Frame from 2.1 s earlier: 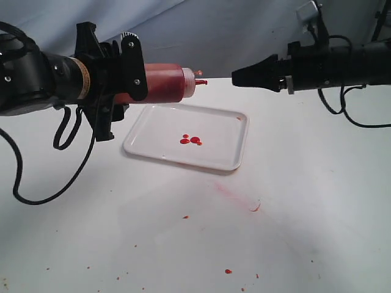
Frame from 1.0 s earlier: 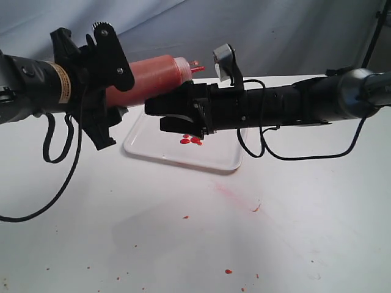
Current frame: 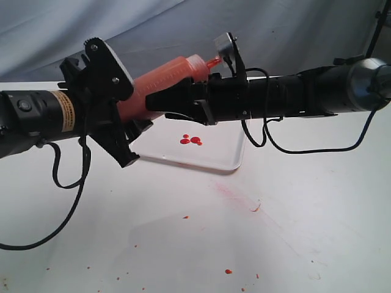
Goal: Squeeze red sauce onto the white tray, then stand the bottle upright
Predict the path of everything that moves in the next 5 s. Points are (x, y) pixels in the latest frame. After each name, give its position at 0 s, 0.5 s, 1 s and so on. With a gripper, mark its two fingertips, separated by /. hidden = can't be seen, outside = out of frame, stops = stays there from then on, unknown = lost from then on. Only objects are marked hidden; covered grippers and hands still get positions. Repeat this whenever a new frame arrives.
red sauce squeeze bottle: (160, 88) (159, 94) (158, 100) (158, 115) (159, 136) (152, 152) (149, 161) (152, 166) (156, 167) (157, 169) (148, 176)
robot's left gripper: (135, 92)/(156, 126) (137, 99)/(160, 131) (139, 112)/(162, 144) (143, 130)/(166, 161) (151, 154)/(172, 186) (153, 165)/(173, 195) (149, 175)/(169, 205) (155, 178)/(175, 206) (164, 182)/(182, 209) (164, 182)/(182, 209) (154, 178)/(182, 218)
robot's right gripper: (144, 104)/(162, 110) (145, 115)/(161, 107) (146, 125)/(160, 110) (148, 138)/(157, 114) (151, 151)/(156, 124) (137, 163)/(144, 135) (130, 175)/(138, 144) (134, 180)/(142, 148) (140, 183)/(149, 150) stops

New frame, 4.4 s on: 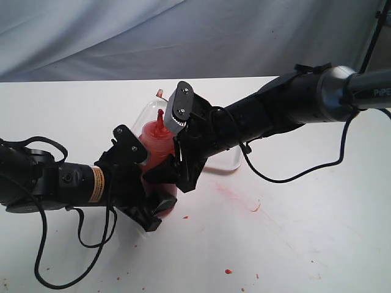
red sauce squeeze bottle: (158, 168) (150, 174) (141, 181) (138, 183) stops
robot's left gripper: (164, 182)/(182, 209) (155, 178)/(182, 218) (128, 176)/(158, 219) (113, 166)/(146, 214) (86, 158)/(127, 202) (100, 148)/(143, 196) (110, 152)/(152, 198) (125, 168)/(135, 179) (130, 174)/(130, 174) (131, 174)/(131, 174) (123, 166)/(123, 166)
robot's right gripper: (140, 183)/(149, 150) (141, 182)/(149, 149) (128, 190)/(136, 157) (117, 203)/(128, 161) (140, 191)/(155, 156) (210, 125)/(211, 124) outside outside stops

